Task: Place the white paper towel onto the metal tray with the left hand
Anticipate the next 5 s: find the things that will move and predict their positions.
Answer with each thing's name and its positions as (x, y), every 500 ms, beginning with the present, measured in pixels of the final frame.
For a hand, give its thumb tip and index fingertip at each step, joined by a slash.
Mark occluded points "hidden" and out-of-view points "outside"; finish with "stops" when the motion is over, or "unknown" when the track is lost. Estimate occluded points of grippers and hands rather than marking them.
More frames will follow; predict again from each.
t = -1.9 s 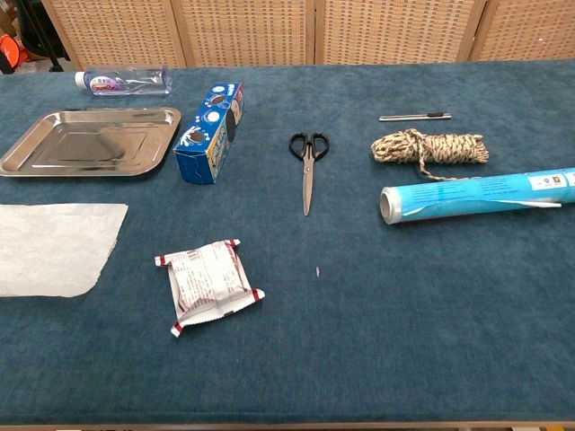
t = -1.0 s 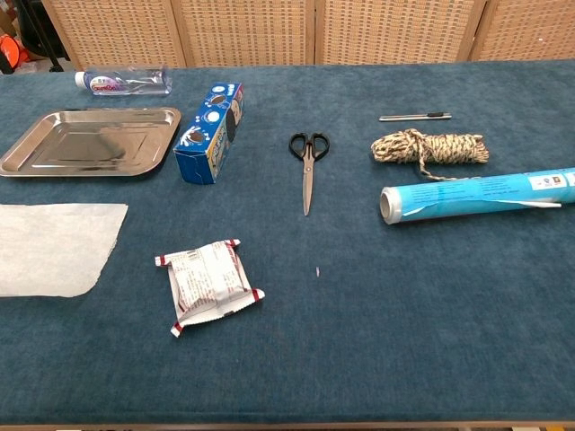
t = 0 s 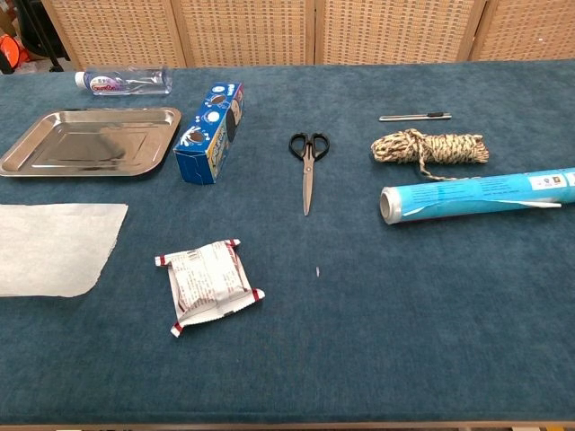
white paper towel: (43, 250) (43, 250) (43, 250) (43, 250) (43, 250) (43, 250) (43, 248) (42, 250) (40, 244) (34, 233) (22, 214)
left robot hand: outside outside (0, 286)/(15, 261) (0, 296)/(24, 271) (2, 302)/(30, 279) (3, 300)/(31, 282) (9, 293)/(27, 283) (13, 284)/(17, 277) (5, 260)/(8, 256) (0, 224)/(0, 215) outside

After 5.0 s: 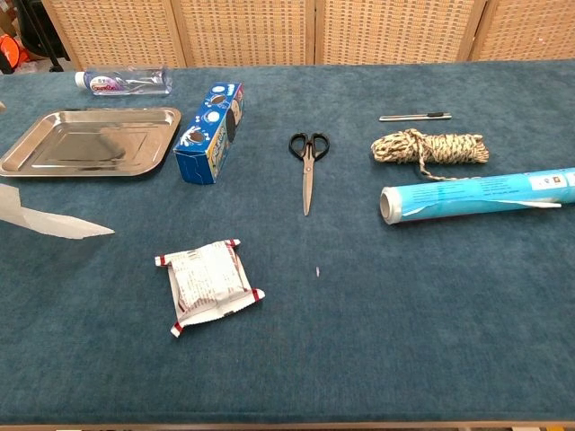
white paper towel: (22, 214) (9, 212) (7, 180) (11, 134) (18, 103) (33, 88) (54, 83) (83, 102) (93, 141) (88, 147) (89, 146)
left robot hand: outside outside outside outside outside (4, 41)/(12, 29) (21, 53)/(30, 34) (59, 102)/(69, 83) (57, 141)/(67, 120) (54, 156)/(63, 133) (62, 158)/(67, 134)

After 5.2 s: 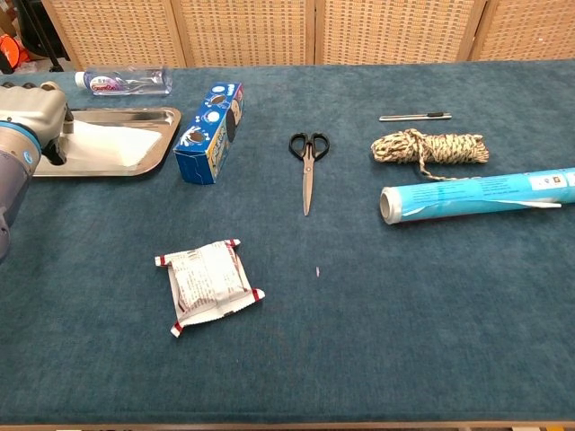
left robot hand: (65, 158)/(69, 135) (79, 161)/(82, 138) (93, 162)/(96, 139) (97, 170)/(99, 141) (103, 156)/(103, 125) (109, 124)/(112, 100) (101, 111)/(114, 100) (99, 133)/(111, 122) (104, 145)/(114, 134) (112, 150)/(120, 141) (121, 156)/(127, 145)

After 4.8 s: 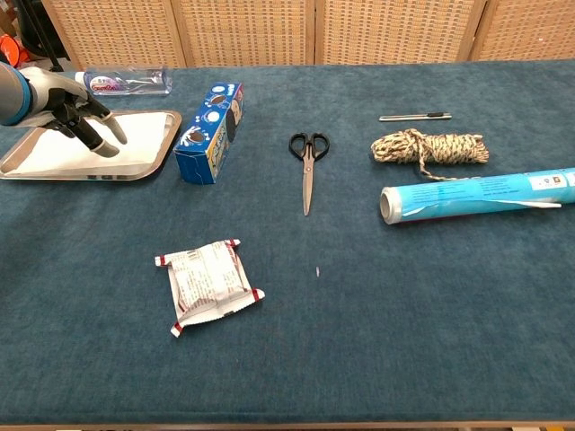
left robot hand: (119, 153)/(125, 144) (125, 161)/(129, 147) (125, 166)/(129, 150) (134, 181)/(139, 164) (141, 174)/(146, 156) (133, 164)/(140, 146) (92, 165)/(101, 146) (67, 162)/(76, 142) (61, 174)/(69, 155) (65, 183)/(72, 163) (68, 182)/(75, 163)

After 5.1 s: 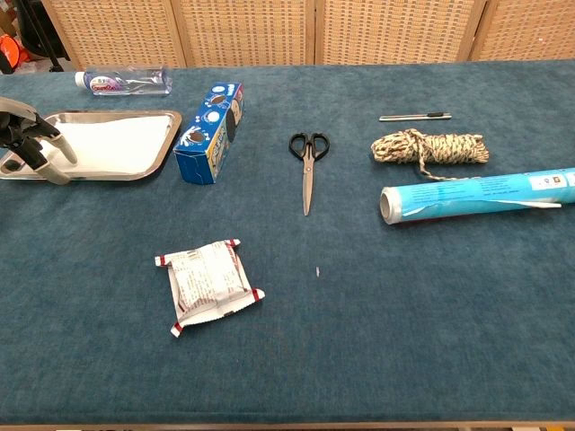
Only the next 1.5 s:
left robot hand: (69, 181)/(75, 163) (73, 175)/(79, 156) (86, 141)/(91, 116) (58, 119)/(72, 55)

